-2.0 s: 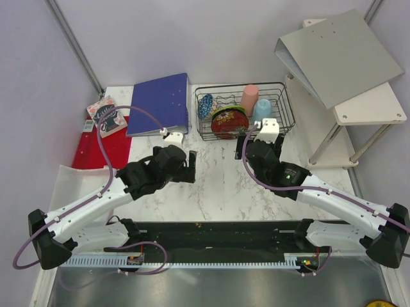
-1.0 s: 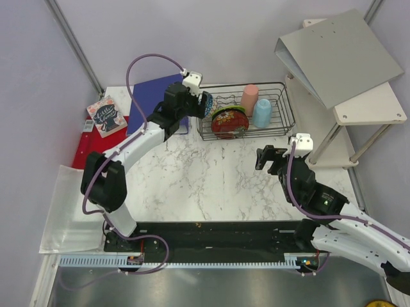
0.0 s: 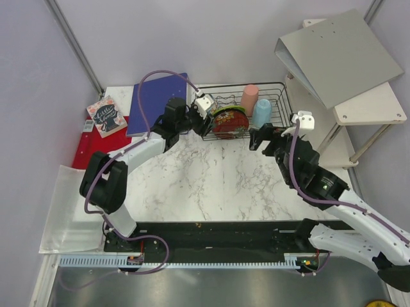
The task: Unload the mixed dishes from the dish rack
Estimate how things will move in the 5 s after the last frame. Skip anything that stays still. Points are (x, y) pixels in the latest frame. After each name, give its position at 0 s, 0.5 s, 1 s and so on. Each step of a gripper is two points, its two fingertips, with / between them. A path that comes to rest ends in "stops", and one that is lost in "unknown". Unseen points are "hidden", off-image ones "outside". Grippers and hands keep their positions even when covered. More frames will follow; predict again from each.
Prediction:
red floral plate: (230, 124) (230, 124) (230, 124) (230, 124) (230, 124) (230, 123) (229, 120) (224, 114) (219, 103) (244, 172) (263, 183)
robot's left gripper: (209, 116)/(216, 125) (211, 111)/(215, 117) (212, 111)/(218, 119) (215, 116)/(220, 124) (218, 117)/(219, 119) (218, 118)/(218, 118) (218, 114)/(218, 114) (213, 101)/(213, 101) (199, 92)/(199, 92) (226, 164)/(226, 164) (248, 174)/(248, 174)
robot's right gripper: (251, 129)/(275, 131) (251, 139)/(275, 139) (248, 141)/(272, 141) (246, 141)/(270, 141) (246, 143)/(269, 143) (246, 144)/(269, 143) (246, 146)/(270, 145) (249, 144)/(272, 144) (260, 131)/(284, 134) (276, 128)/(297, 133) (271, 135)/(291, 140)

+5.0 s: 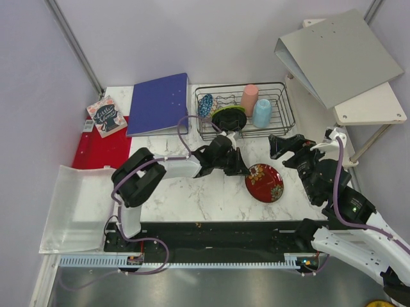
red floral plate: (264, 183) (279, 171) (285, 167) (283, 170) stops
robot's left gripper: (250, 173)/(250, 173) (265, 163)/(265, 163) (270, 159)/(271, 159) (265, 162)/(269, 161) (250, 167)/(257, 166) (228, 129)/(236, 132) (206, 106)/(212, 112) (210, 109)/(214, 115) (216, 116)/(219, 121) (220, 116)/(221, 118) (220, 116)/(220, 116)
robot's right gripper: (271, 135)/(291, 141) (269, 139)/(289, 144) (270, 140)/(291, 145) (270, 142)/(290, 147) (274, 143)/(293, 149) (275, 144)/(295, 149) (278, 145)/(299, 150) (274, 145)/(296, 149) (267, 144)/(290, 148) stops

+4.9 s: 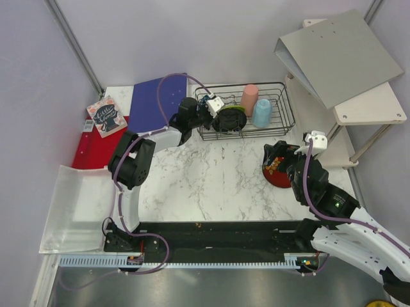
black plate: (229, 120) (229, 120) (229, 120) (229, 120) (229, 120) (227, 119) (225, 112) (226, 90) (247, 110) (276, 168) (282, 166)
robot's left gripper: (221, 115)/(221, 115) (216, 115)/(216, 115) (212, 105)/(216, 111) (216, 110)/(222, 117) (220, 111)/(220, 111) (219, 112)/(219, 112) (216, 108)/(216, 108) (210, 80)/(210, 80) (236, 110)/(236, 110) (260, 162)/(260, 162) (269, 162)/(269, 162)
robot's right gripper: (266, 145)/(289, 148) (266, 146)/(289, 149) (267, 147)/(290, 150) (265, 148)/(288, 151) (263, 148)/(287, 151) (263, 148)/(286, 151) (264, 149)/(287, 152) (264, 149)/(287, 152) (279, 137)/(301, 142) (288, 138)/(309, 144) (283, 142)/(305, 147)

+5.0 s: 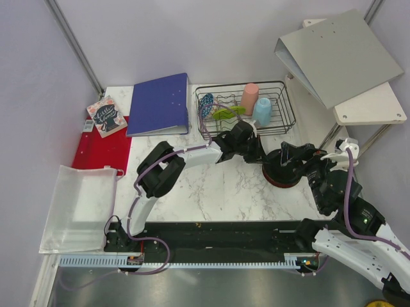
lime green plate: (229, 113) (229, 113) (229, 113) (229, 113) (229, 113) (229, 113) (229, 113) (229, 113) (233, 110) (241, 103) (250, 96)
robot's left gripper: (269, 162)/(269, 162) (269, 164)/(269, 164) (266, 165)/(270, 164) (252, 169)/(259, 169) (224, 134)/(233, 135) (207, 98)/(218, 105) (216, 103)/(223, 114) (220, 103)/(226, 113) (224, 106)/(224, 106) (223, 105)/(223, 105) (235, 94)/(235, 94)
robot's right gripper: (283, 142)/(305, 147) (283, 144)/(304, 149) (281, 145)/(303, 150) (279, 146)/(301, 151) (273, 148)/(295, 153) (272, 149)/(294, 153) (265, 150)/(288, 153) (264, 151)/(287, 153) (263, 150)/(286, 153) (263, 151)/(286, 153) (268, 148)/(290, 152)

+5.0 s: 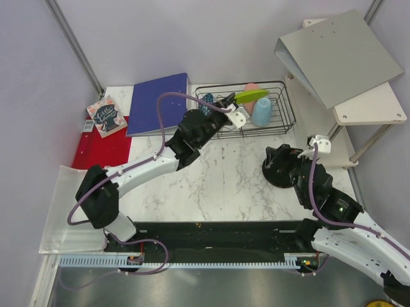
lime green plate: (250, 96) (263, 120) (273, 147) (282, 173) (285, 172) (281, 170) (276, 169) (272, 170) (277, 170) stops
robot's left gripper: (236, 94)/(236, 94) (263, 129)/(263, 129) (264, 167)/(264, 167) (269, 169)/(269, 169) (273, 167)/(273, 167) (265, 168)/(268, 167) (255, 171)/(262, 170) (249, 171)/(256, 170) (255, 170)/(261, 170) (260, 167)/(267, 167) (255, 143)/(264, 144)
robot's right gripper: (268, 147)/(291, 151) (290, 138)/(311, 144) (284, 145)/(306, 152) (280, 149)/(302, 155) (279, 150)/(300, 156) (279, 151)/(300, 157) (279, 152)/(299, 158) stops

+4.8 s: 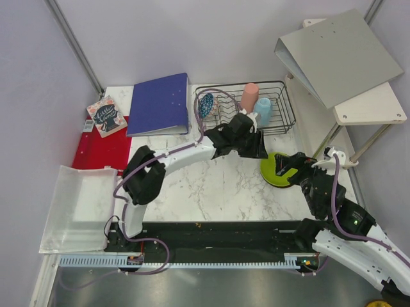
blue and red patterned bowl: (208, 106) (208, 106) (208, 106) (208, 106) (208, 106) (208, 106) (208, 106) (205, 110) (201, 114) (204, 107) (205, 99)
robot's left gripper: (259, 157)/(267, 157) (209, 105)/(229, 105) (184, 97)/(203, 92) (200, 95)/(214, 95) (205, 97)/(218, 100) (209, 106)/(215, 107) (216, 110)/(216, 110) (213, 115)/(213, 115) (208, 114)/(208, 114) (208, 103)/(208, 103) (207, 96)/(207, 96)
robot's right gripper: (276, 155)/(297, 160) (278, 154)/(299, 159) (273, 154)/(295, 159) (266, 153)/(288, 157) (260, 153)/(282, 156) stops

